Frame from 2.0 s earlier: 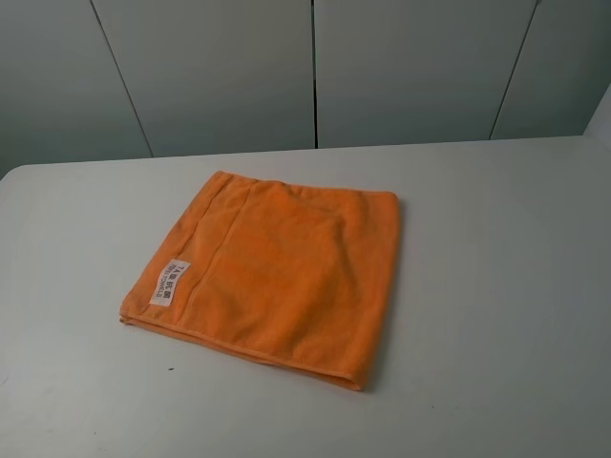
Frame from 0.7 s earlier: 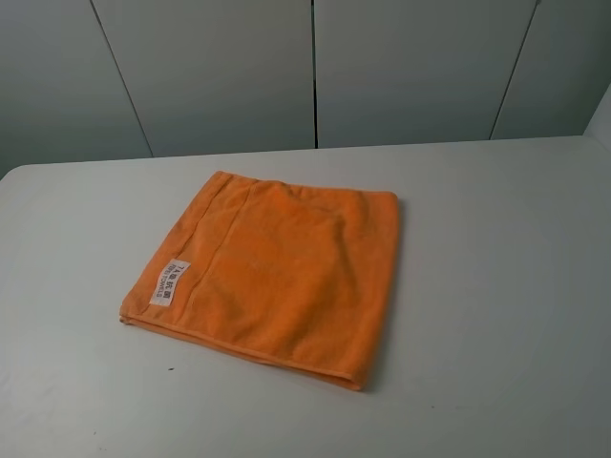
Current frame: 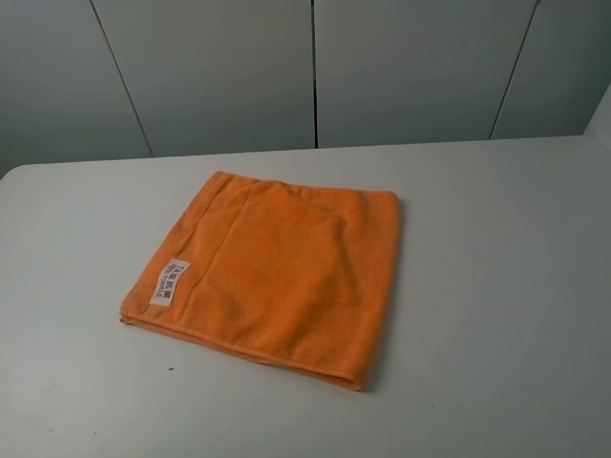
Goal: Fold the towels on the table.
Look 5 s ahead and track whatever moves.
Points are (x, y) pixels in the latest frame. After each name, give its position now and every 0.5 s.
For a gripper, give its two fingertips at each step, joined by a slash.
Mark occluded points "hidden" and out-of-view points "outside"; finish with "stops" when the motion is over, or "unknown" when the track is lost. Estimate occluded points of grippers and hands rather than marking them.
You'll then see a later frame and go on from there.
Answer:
left gripper: outside (3, 234)/(14, 284) (86, 246)/(104, 304) (107, 255)/(77, 336) (114, 250)/(76, 334) (124, 259)/(87, 340) (135, 267)/(97, 346) (143, 273)/(105, 349) (146, 276)/(111, 349) (149, 278)/(116, 349) (149, 279)/(116, 349)
right gripper: outside (579, 274)/(604, 207) (436, 331)/(457, 244) (363, 404)/(374, 301) (323, 399)/(327, 307) (321, 402)/(327, 313) (320, 406)/(327, 319) (320, 407)/(327, 324) (321, 407)/(329, 326) stops

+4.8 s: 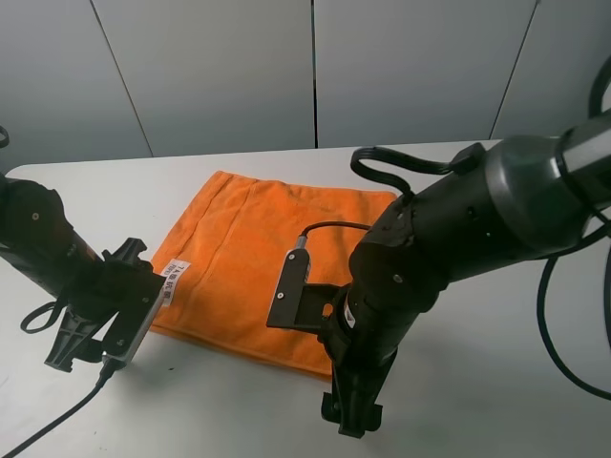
orange towel: (273, 274) (273, 274) (273, 274) (270, 276) (270, 275) (272, 267) (271, 249) (270, 231) (276, 209) (282, 201) (283, 210)
left gripper: (149, 279)/(116, 349) (149, 279)/(116, 349) (149, 279)/(117, 349) (138, 306)/(124, 336) (139, 309)/(135, 320) (146, 293)/(143, 301) (143, 273)/(141, 281) (139, 252)/(140, 260) (145, 183)/(147, 191) (174, 171)/(176, 179) (190, 178)/(193, 185)
right gripper: (323, 407)/(331, 329) (321, 403)/(333, 326) (318, 410)/(335, 336) (327, 392)/(334, 359) (335, 374)/(337, 363) (343, 344)/(344, 335) (354, 290)/(355, 281) (364, 234)/(365, 226) (368, 166)/(368, 157) (376, 156)/(377, 149) (364, 172)/(364, 165)

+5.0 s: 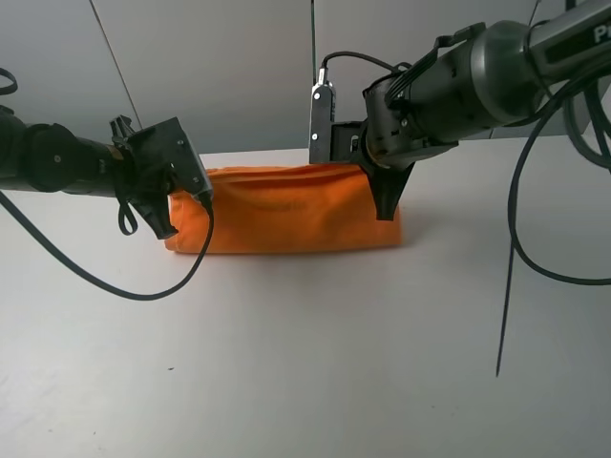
left gripper: (190, 177)/(193, 185) (194, 181)/(197, 189) (196, 181)/(200, 191) (188, 166)/(198, 188) (177, 161)/(197, 185) (149, 184)/(187, 191) (122, 201)/(171, 201) (127, 220)/(175, 220) (132, 231)/(179, 230) stops
right gripper: (364, 172)/(364, 164) (361, 179)/(361, 172) (360, 186)/(361, 175) (363, 188)/(367, 164) (366, 181)/(379, 156) (362, 168)/(402, 163) (345, 182)/(405, 179) (339, 193)/(397, 196) (343, 196)/(400, 201) (347, 198)/(399, 209) (348, 203)/(396, 221)

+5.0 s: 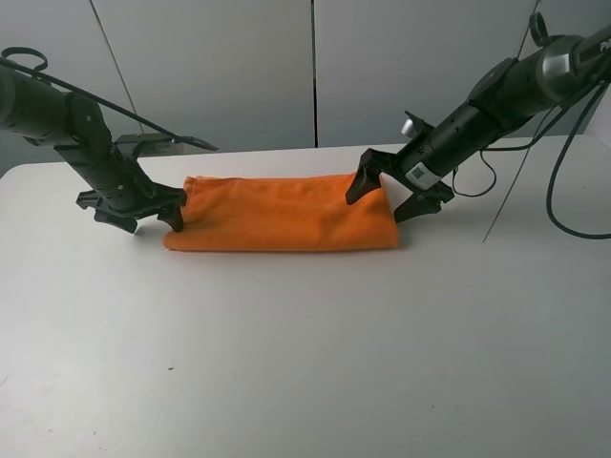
orange towel: (283, 213) (283, 213) (283, 213) (282, 213) (278, 212) (268, 206) (253, 205) (238, 205) (230, 208) (226, 213) (223, 212)
left gripper: (134, 232)/(180, 231) (134, 232)/(180, 231) (134, 232)/(180, 231) (134, 232)/(180, 231) (133, 232)/(179, 231) (133, 233)/(179, 232) (133, 233)/(179, 232) (133, 233)/(179, 232) (133, 233)/(179, 232) (133, 233)/(179, 232) (112, 210)/(160, 214)
right gripper: (348, 203)/(396, 221) (341, 202)/(391, 220) (333, 200)/(386, 218) (337, 207)/(370, 218) (341, 207)/(350, 212) (318, 182)/(327, 188) (282, 175)/(290, 181) (244, 171)/(253, 177) (221, 175)/(229, 181) (216, 198)/(225, 204) (188, 178)/(232, 218)

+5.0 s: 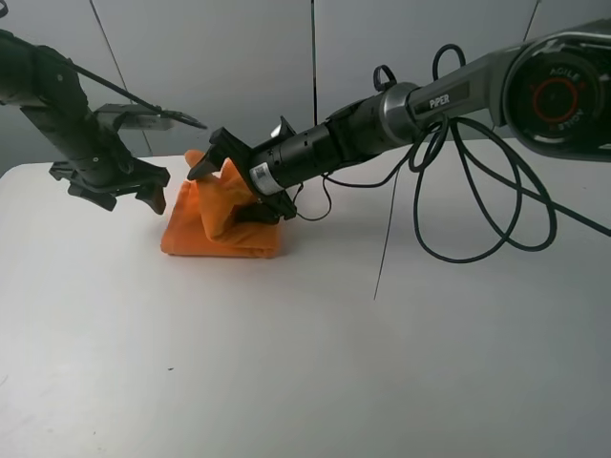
left gripper: (112, 210)/(160, 214) (72, 162)/(122, 164) (33, 115)/(83, 115) (0, 91)/(45, 89) outside outside outside outside outside outside outside
right gripper: (188, 178)/(232, 218) (216, 165)/(265, 195) (245, 153)/(298, 172) (302, 135)/(359, 146) outside outside outside outside outside outside outside

